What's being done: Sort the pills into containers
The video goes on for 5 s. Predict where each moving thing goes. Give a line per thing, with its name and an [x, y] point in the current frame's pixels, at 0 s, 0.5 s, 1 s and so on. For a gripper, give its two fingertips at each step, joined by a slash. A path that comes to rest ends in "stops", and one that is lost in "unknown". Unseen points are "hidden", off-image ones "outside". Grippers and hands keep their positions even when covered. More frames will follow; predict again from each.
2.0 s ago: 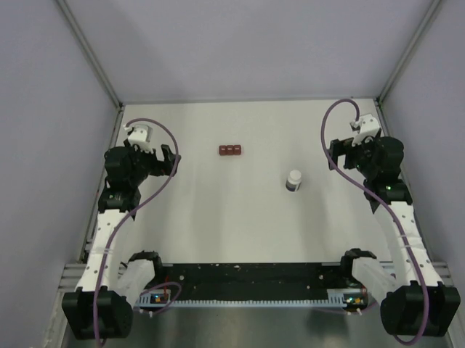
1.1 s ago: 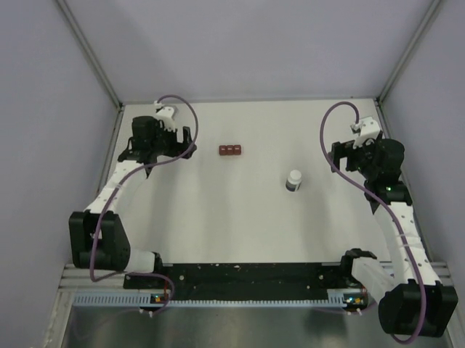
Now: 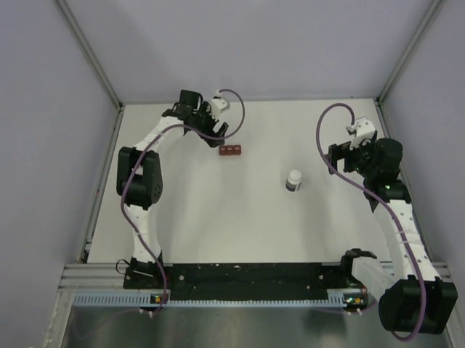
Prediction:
red pill organizer: [230, 150] [230, 150] [230, 150] [230, 150] [229, 158] [236, 155] [250, 158] [255, 164] [256, 165] [257, 165] [258, 168]
robot's left gripper: [212, 129]/[224, 143] [221, 139]/[228, 157] [222, 144]/[227, 159] [222, 147]/[225, 156] [221, 155]/[223, 164] [227, 151]/[230, 160] [241, 160]/[244, 169] [246, 164]/[248, 173] [247, 166]/[249, 175] [247, 166]/[250, 175] [249, 171]/[252, 181]
robot's right gripper: [326, 155]/[352, 146] [324, 157]/[349, 147] [324, 158]/[348, 148] [323, 158]/[348, 148] [323, 159]/[347, 148] [297, 157]/[315, 139] [266, 169]/[274, 149] [261, 167]/[265, 154] [260, 169]/[263, 155] [260, 167]/[262, 158] [261, 168]/[263, 161]

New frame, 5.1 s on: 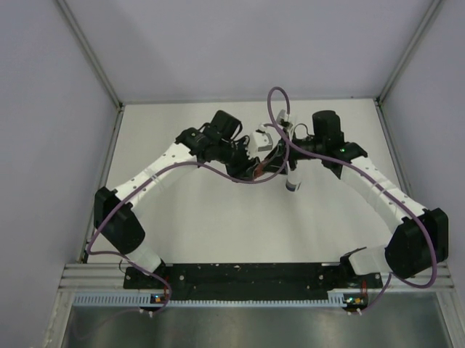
red pill organizer: [258, 170] [259, 171] [259, 176] [257, 179] [245, 182] [236, 185] stops
robot's left gripper: [250, 171]/[253, 181] [249, 168]/[252, 179] [249, 175]/[251, 186] [246, 177]/[248, 189] [235, 181]/[238, 191] [223, 182]/[227, 192] [224, 185]/[228, 194] [225, 184]/[229, 193] [222, 177]/[232, 196] [221, 167]/[233, 187] [222, 167]/[234, 188]
robot's right gripper: [261, 168]/[264, 161] [261, 164]/[267, 153] [262, 161]/[270, 151] [264, 162]/[273, 152] [279, 152]/[291, 142] [290, 168]/[304, 157] [293, 171]/[307, 159] [293, 172]/[307, 160] [293, 177]/[306, 167] [289, 184]/[302, 174] [290, 188]/[300, 180]

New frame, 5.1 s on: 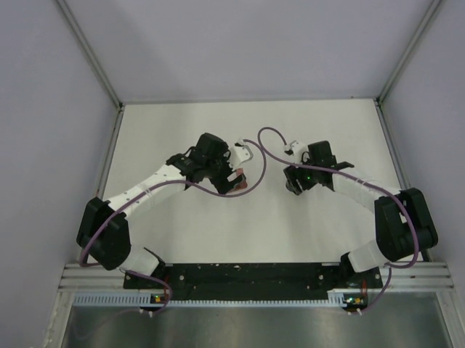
white pill bottle: [294, 181] [294, 181] [284, 164] [268, 141] [270, 141] [269, 142] [268, 143] [262, 146] [264, 149] [264, 149] [265, 154]
robot's left gripper: [222, 167]/[234, 188] [223, 167]/[234, 188] [230, 167]/[242, 188] [255, 133]/[267, 153] [259, 137]/[269, 156] [261, 142]/[268, 157] [261, 147]/[267, 159] [254, 148]/[261, 161] [256, 151]/[263, 164] stops
robot's right gripper: [289, 188]/[301, 179] [288, 184]/[299, 176] [280, 168]/[288, 160] [266, 145]/[272, 137] [265, 148]/[269, 141] [264, 147]/[268, 140] [267, 150]/[274, 140] [272, 143]/[282, 132] [268, 141]/[276, 135] [269, 143]/[273, 139] [270, 147]/[273, 142]

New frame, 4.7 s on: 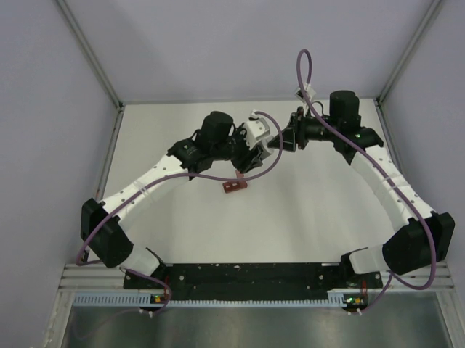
white pill bottle: [264, 149] [266, 157] [267, 160] [265, 154] [264, 149] [263, 149] [266, 154] [267, 162] [266, 162] [262, 152] [260, 149]
robot's left gripper: [255, 151]/[262, 163] [260, 159]/[265, 172] [264, 165]/[266, 178] [256, 153]/[263, 165] [253, 148]/[262, 161] [252, 147]/[261, 160] [254, 151]/[262, 165] [259, 163]/[263, 178] [258, 163]/[262, 178] [251, 154]/[258, 167] [249, 150]/[258, 163]
robot's right gripper: [268, 144]/[272, 140] [273, 153]/[275, 145] [276, 162]/[278, 145] [274, 157]/[280, 135] [264, 139]/[274, 127] [264, 139]/[270, 133] [268, 145]/[271, 138] [275, 161]/[276, 151] [277, 164]/[280, 141] [269, 139]/[280, 125] [269, 140]/[278, 135]

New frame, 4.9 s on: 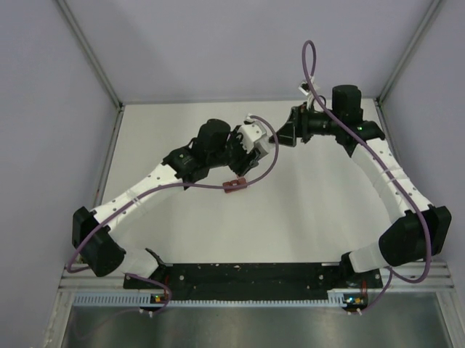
white pill bottle: [260, 149] [260, 149] [260, 149] [260, 149] [260, 156] [261, 164] [259, 167] [258, 166] [253, 152] [251, 149] [255, 157]
robot's left gripper: [249, 151]/[258, 163] [249, 150]/[258, 163] [249, 150]/[258, 163] [250, 151]/[259, 163] [254, 159]/[260, 172] [257, 168]/[259, 182] [256, 170]/[258, 185] [253, 170]/[256, 184] [248, 154]/[255, 167] [244, 151]/[252, 164] [248, 158]/[254, 172]
robot's right gripper: [269, 139]/[279, 134] [268, 140]/[273, 136] [268, 142]/[271, 139] [267, 143]/[270, 141] [267, 150]/[269, 144] [268, 162]/[268, 152] [270, 167]/[269, 152] [269, 170]/[270, 146] [257, 143]/[268, 130] [257, 143]/[261, 139] [262, 152]/[264, 145]

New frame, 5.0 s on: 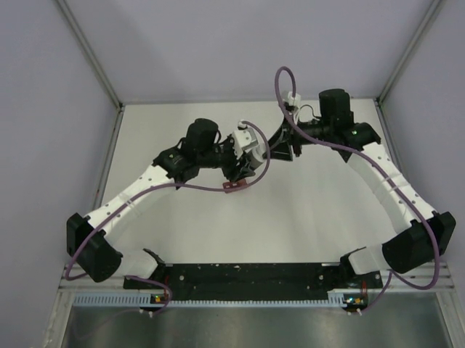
white pill bottle: [255, 157] [257, 165] [257, 165] [256, 163] [254, 155] [252, 149] [251, 149] [253, 150] [256, 157] [257, 164] [258, 166]
robot's left gripper: [249, 159]/[255, 173] [253, 165]/[255, 180] [252, 166]/[255, 181] [251, 168]/[254, 183] [246, 156]/[253, 170] [244, 150]/[252, 162] [243, 149]/[252, 162] [245, 150]/[253, 162] [249, 159]/[255, 173] [251, 167]/[255, 181] [252, 169]/[255, 183]
robot's right gripper: [263, 154]/[265, 146] [268, 163]/[268, 153] [269, 164]/[269, 152] [269, 167]/[270, 145] [265, 154]/[272, 137] [257, 140]/[266, 133] [257, 142]/[261, 137] [258, 143]/[261, 139] [263, 154]/[263, 147] [266, 162]/[266, 153] [268, 164]/[268, 155]

